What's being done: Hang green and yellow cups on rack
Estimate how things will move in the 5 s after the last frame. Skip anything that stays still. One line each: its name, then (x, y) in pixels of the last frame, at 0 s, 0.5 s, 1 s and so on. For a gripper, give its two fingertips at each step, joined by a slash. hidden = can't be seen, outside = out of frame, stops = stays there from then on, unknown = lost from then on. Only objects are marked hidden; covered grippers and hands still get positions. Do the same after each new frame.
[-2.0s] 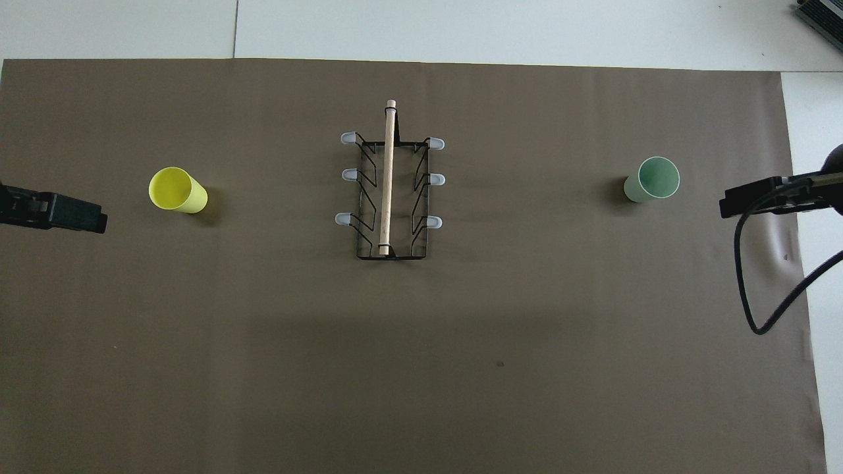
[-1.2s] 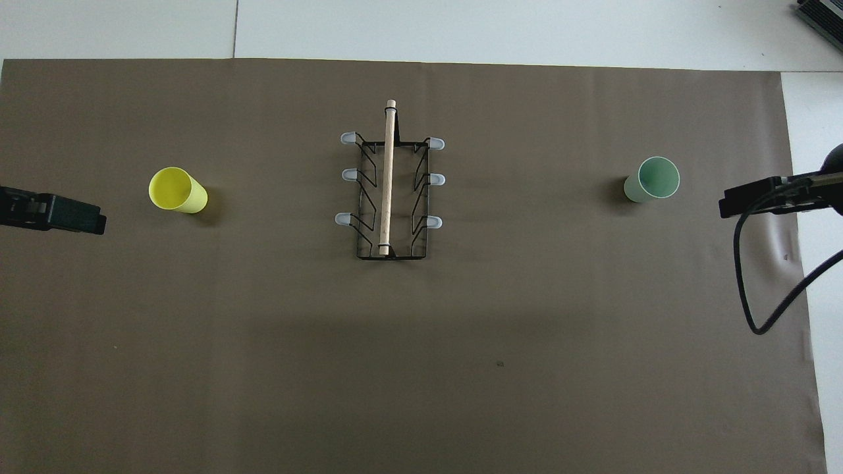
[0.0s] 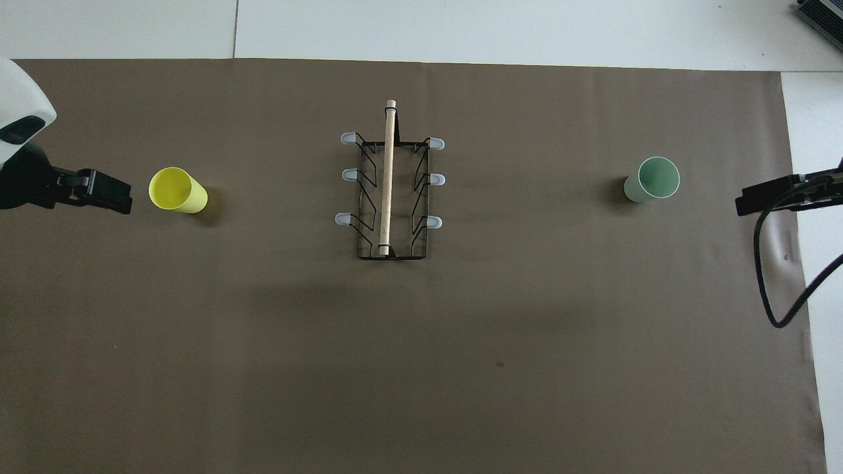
green cup: (652, 180) (652, 180) (652, 180) hidden (652, 180) (652, 180) (652, 180) (652, 180) (655, 180) (664, 182) (677, 175)
robot's left gripper: (133, 195)/(64, 194) (141, 166)/(91, 193) (132, 146)/(106, 194) (96, 136)/(95, 188) (103, 154)/(113, 200) (117, 170)/(135, 212) (133, 183)/(151, 226) (144, 185)/(165, 226) (154, 176)/(178, 216) (161, 174)/(187, 212) (168, 172)/(195, 210)
robot's right gripper: (817, 195)/(744, 206) (807, 179)/(750, 226) (753, 170)/(727, 233) (679, 166)/(680, 224) (639, 159)/(657, 208) (598, 165)/(623, 205) (605, 168)/(630, 206) (622, 169)/(646, 206) (637, 162)/(662, 198) (644, 164)/(662, 188) (657, 157)/(671, 183)

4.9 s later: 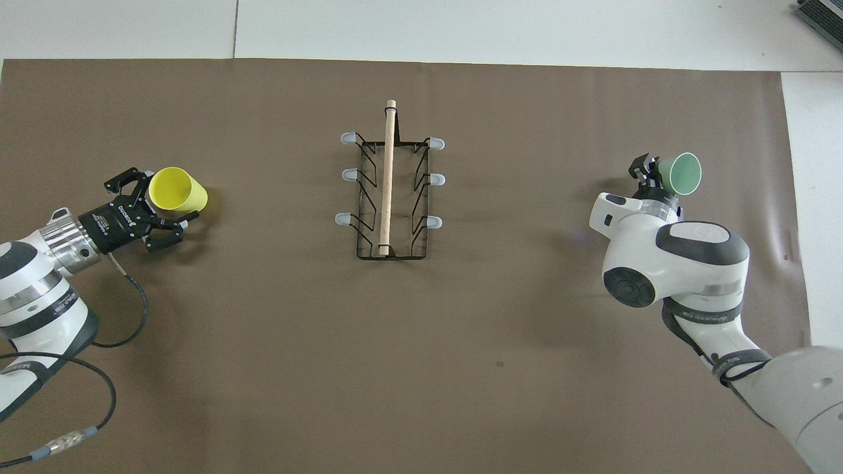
yellow cup: (178, 191) (178, 191) (178, 191) (179, 191) (177, 189) (166, 179) (151, 173) (134, 170) (88, 167) (64, 166) (3, 152)
green cup: (677, 175) (676, 174) (665, 170) (650, 163) (663, 137) hidden (630, 133) (617, 138) (595, 143) (592, 144) (588, 135)
robot's left gripper: (168, 172)/(194, 210) (173, 171)/(200, 209) (175, 171)/(202, 208) (179, 171)/(205, 205) (184, 172)/(205, 198) (173, 158)/(190, 188) (160, 153)/(162, 188) (139, 148)/(124, 180) (103, 146)/(76, 174) (56, 138)/(17, 163) outside
robot's right gripper: (653, 157)/(669, 183) (661, 153)/(668, 182) (651, 151)/(655, 182) (637, 142)/(641, 173) (646, 115)/(654, 147) (645, 101)/(650, 138) (629, 106)/(627, 146) (607, 122)/(599, 161) (595, 125)/(581, 164) (593, 124)/(574, 160) (587, 121)/(568, 156)

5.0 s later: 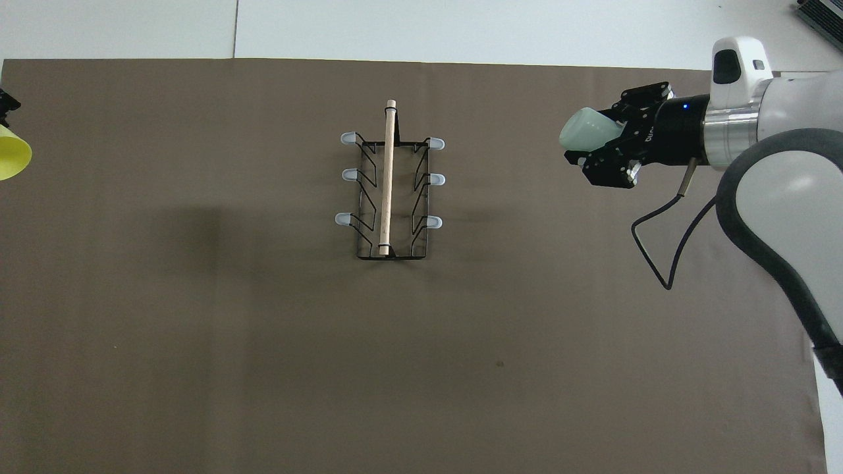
yellow cup: (1, 151) (34, 151) (89, 150) (192, 171) (258, 188) (290, 199) (303, 206) (314, 213) (324, 218) (333, 222) (344, 222)
green cup: (587, 134) (587, 134) (587, 134) (587, 134) (587, 134) (587, 134) (587, 135) (587, 136) (585, 137) (588, 139) (610, 146)
robot's left gripper: outside outside (99, 130)/(77, 173) (205, 149)/(186, 190) (264, 162)/(246, 200) (287, 174)/(271, 212) (302, 183)/(285, 219) (312, 188)/(295, 223) (325, 195)/(307, 229) (334, 200)/(315, 233) (342, 193)/(316, 241)
robot's right gripper: (587, 121)/(568, 156) (587, 121)/(568, 156) (587, 121)/(568, 156) (587, 121)/(568, 156) (586, 122)/(568, 157) (586, 122)/(568, 157) (587, 122)/(568, 157) (587, 123)/(568, 157) (583, 124)/(564, 158) (583, 125)/(565, 158) (599, 125)/(585, 161)

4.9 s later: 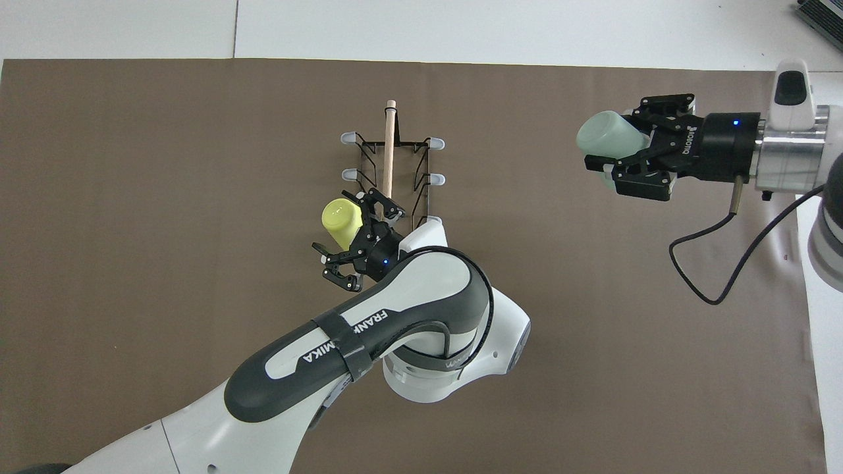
green cup: (610, 145) (604, 152) (548, 161) (486, 172) (464, 183) (435, 201) (433, 200) (423, 199) (427, 209) (427, 219) (430, 221)
robot's left gripper: (342, 194)/(316, 241) (332, 175)/(306, 225) (272, 117)/(244, 167) (207, 96)/(170, 145) (184, 102)/(137, 141) (157, 117)/(100, 138) (108, 176)/(34, 179) (89, 221)/(9, 222) (105, 226)/(30, 226) stops
robot's right gripper: (598, 126)/(584, 161) (590, 129)/(577, 167) (559, 141)/(544, 178) (473, 153)/(450, 185) (450, 170)/(426, 199) (435, 181)/(410, 209) (425, 178)/(399, 206) (425, 178)/(399, 205) (428, 188)/(403, 214) (427, 200)/(404, 226) (439, 202)/(409, 234)

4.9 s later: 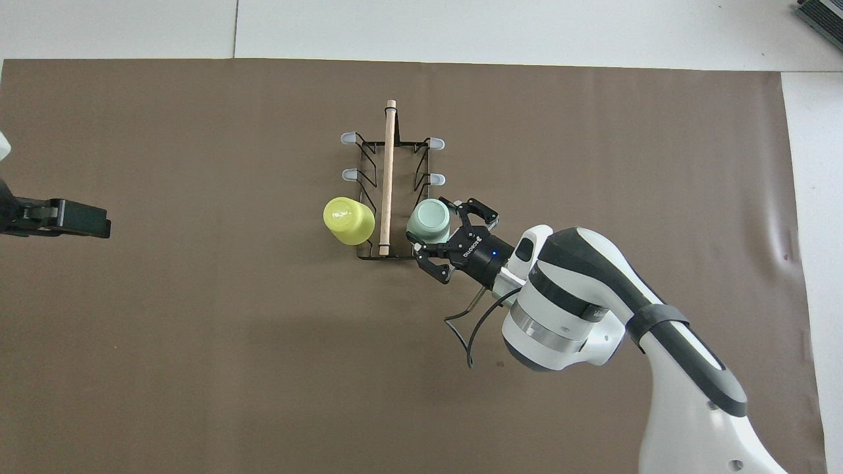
robot's right gripper: (436, 202)/(409, 232) (453, 198)/(418, 232) (461, 184)/(429, 226) (488, 164)/(462, 211) (552, 141)/(544, 192) (621, 155)/(628, 204) (695, 166)/(713, 216) (715, 183)/(728, 245) (703, 202)/(685, 259) (690, 235)/(648, 280) (730, 233)/(686, 272)

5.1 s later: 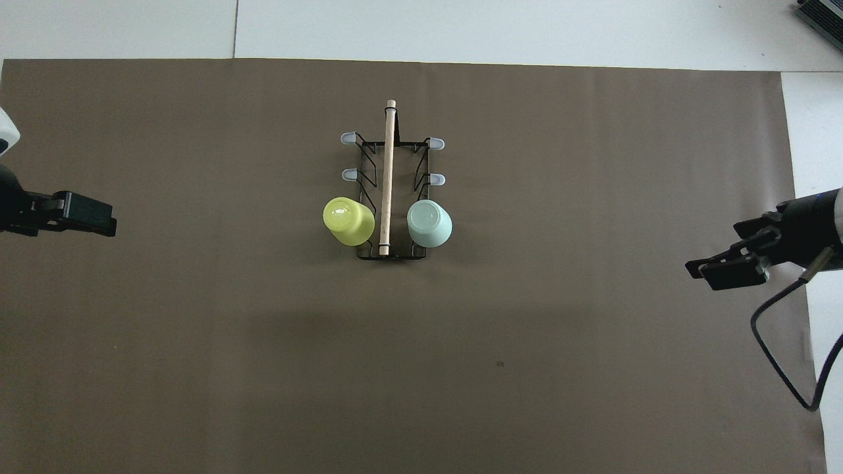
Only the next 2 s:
robot's right gripper: (743, 230)/(695, 264) (748, 209)/(684, 226) (760, 215)/(694, 227) stops

